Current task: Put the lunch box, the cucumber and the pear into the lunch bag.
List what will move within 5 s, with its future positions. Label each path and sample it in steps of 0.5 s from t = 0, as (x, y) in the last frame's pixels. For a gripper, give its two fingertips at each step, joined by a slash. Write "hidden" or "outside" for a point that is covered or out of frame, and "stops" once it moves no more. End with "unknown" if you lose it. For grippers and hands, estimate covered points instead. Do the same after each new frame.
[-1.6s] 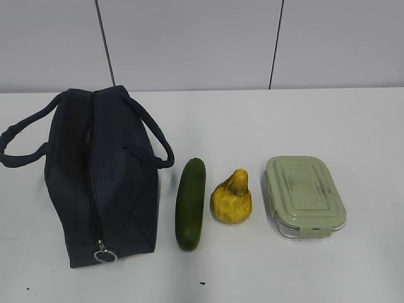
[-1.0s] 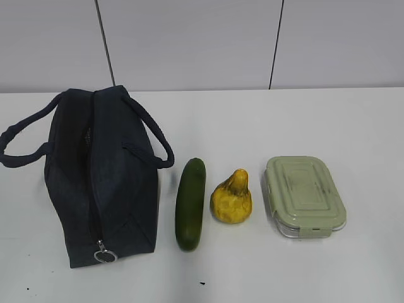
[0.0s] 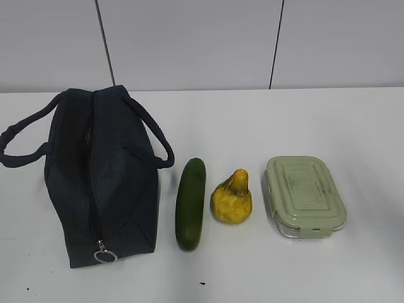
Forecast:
robot's right gripper: outside (397, 145)/outside (362, 132)/(393, 130) (343, 141)/(360, 146) (331, 171)/(342, 178) (334, 189)/(345, 195) (340, 187)/(355, 195) (324, 187)/(343, 199) (316, 187)/(332, 200) (314, 188)/(325, 199) (314, 188)/(324, 198)

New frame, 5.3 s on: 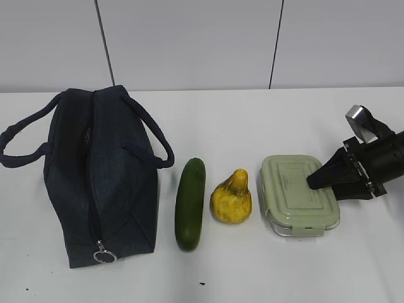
green-lidded lunch box: (300, 195) (299, 195) (299, 193) (298, 190) (298, 186) (302, 176) (299, 152) (288, 113) (213, 86) (140, 66) (102, 71)
robot's left gripper: outside outside outside/(4, 163) (44, 168)/(63, 159) (68, 187)/(69, 186) (69, 186)/(69, 186) (69, 186)/(69, 186) (69, 185)/(69, 185) (69, 182)/(69, 182) (72, 175)/(72, 175) (72, 174)/(72, 174)
robot's right gripper: (314, 187)/(323, 198) (313, 186)/(323, 197) (312, 184)/(322, 195) (311, 180)/(321, 192) (310, 179)/(321, 191) (315, 167)/(326, 178) (313, 140)/(323, 153) (310, 105)/(319, 119) (234, 84)/(243, 99) (159, 42)/(172, 61) (114, 44)/(131, 64)

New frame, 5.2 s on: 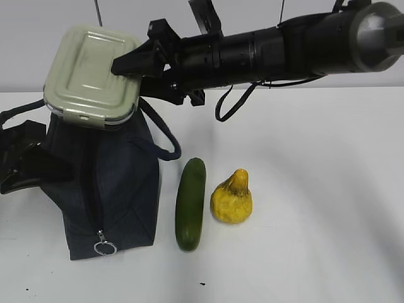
green-lidded lunch box: (94, 78) (112, 116) (130, 151) (114, 165) (112, 167) (111, 169) stops
yellow pear: (232, 199) (232, 199) (232, 199) (232, 199) (232, 199) (232, 199) (232, 199) (232, 199) (232, 199) (233, 196) (212, 135)
robot's right gripper: (117, 67)/(132, 85) (132, 104)/(148, 116) (142, 138)/(159, 145) (116, 134)/(140, 139) (131, 113)/(156, 110) (217, 101)/(242, 95) (234, 141)/(258, 134) (230, 172)/(254, 164) (229, 191)/(251, 182) (233, 188)/(243, 184) (240, 130)/(249, 124)

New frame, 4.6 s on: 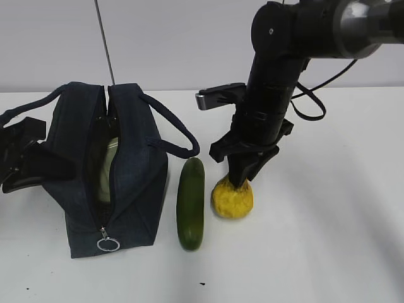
yellow pear: (233, 194) (204, 111) (162, 59) (100, 104) (110, 139) stops
robot's right gripper: (234, 183)/(244, 179) (239, 103)/(249, 98) (163, 24)/(175, 24) (113, 93)/(125, 92) (112, 106)/(131, 103) (146, 70)/(166, 64) (205, 37)/(227, 28) (213, 118)/(235, 112) (219, 138)/(240, 130) (201, 163)/(230, 155) (182, 179)/(215, 172)

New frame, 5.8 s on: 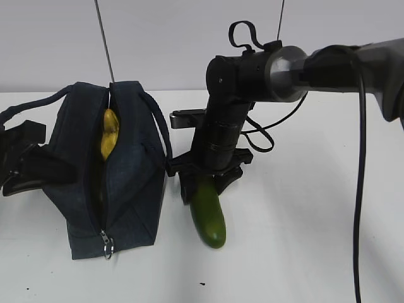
green-lidded lunch box: (107, 174) (107, 174) (107, 174) (107, 174) (107, 174) (110, 174) (117, 172) (121, 172) hidden hidden hidden
green cucumber: (205, 203) (224, 193) (247, 161) (232, 82) (124, 73) (105, 108) (108, 139) (106, 163) (105, 163) (105, 163) (119, 163)
yellow pear: (109, 137) (109, 137) (109, 137) (109, 137) (110, 138) (111, 139) (117, 140) (121, 137) (118, 135) (118, 135) (131, 136)
dark blue lunch bag: (107, 170) (107, 170) (107, 170) (107, 170) (107, 169) (109, 167) (111, 164) (111, 163) (110, 163) (110, 163) (125, 163)
robot's left gripper: (76, 176)/(76, 176) (76, 176)/(76, 176) (76, 176)/(76, 176) (76, 177)/(76, 177) (77, 174)/(77, 174) (79, 168)/(79, 168) (80, 159)/(80, 159) stops
robot's right gripper: (185, 197)/(213, 192) (199, 199)/(221, 192) (224, 162)/(244, 153) (209, 76)/(233, 69) (101, 60)/(130, 67) (80, 95)/(107, 103) (92, 114)/(121, 120) (87, 103)/(120, 109) (119, 74)/(151, 74) (130, 99)/(154, 99) (143, 116)/(144, 116)

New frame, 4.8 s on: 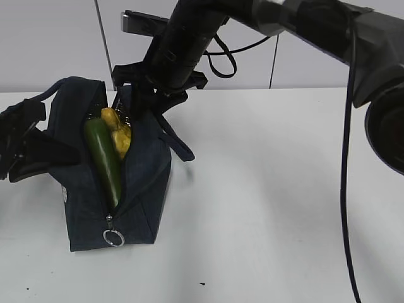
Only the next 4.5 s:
green-lidded lunch box: hidden hidden hidden (211, 169) (210, 173) (209, 177) stops
green cucumber: (104, 163) (140, 164) (177, 165) (197, 167) (198, 172) hidden hidden hidden hidden hidden
yellow pear: (117, 135) (150, 137) (183, 139) (204, 141) (208, 144) (210, 142) (211, 141) stops
dark blue lunch bag: (110, 163) (148, 162) (186, 160) (208, 160) (209, 165) (209, 170) stops
robot's left gripper: (79, 158)/(79, 158) (83, 146)/(83, 146) (144, 110)/(144, 110) (175, 147)/(175, 147) (177, 156)/(179, 155) (174, 169)/(188, 163) (172, 189)/(185, 188) (174, 190)/(185, 192) (180, 181)/(189, 182) (185, 187)/(186, 187)
robot's right gripper: (135, 115)/(152, 114) (154, 102)/(154, 102) (207, 65)/(207, 65) (241, 111)/(241, 111) (242, 111)/(242, 110) (222, 115)/(250, 108) (223, 92)/(252, 85) (248, 64)/(276, 56) (283, 140)/(306, 127) (267, 245)/(283, 220)

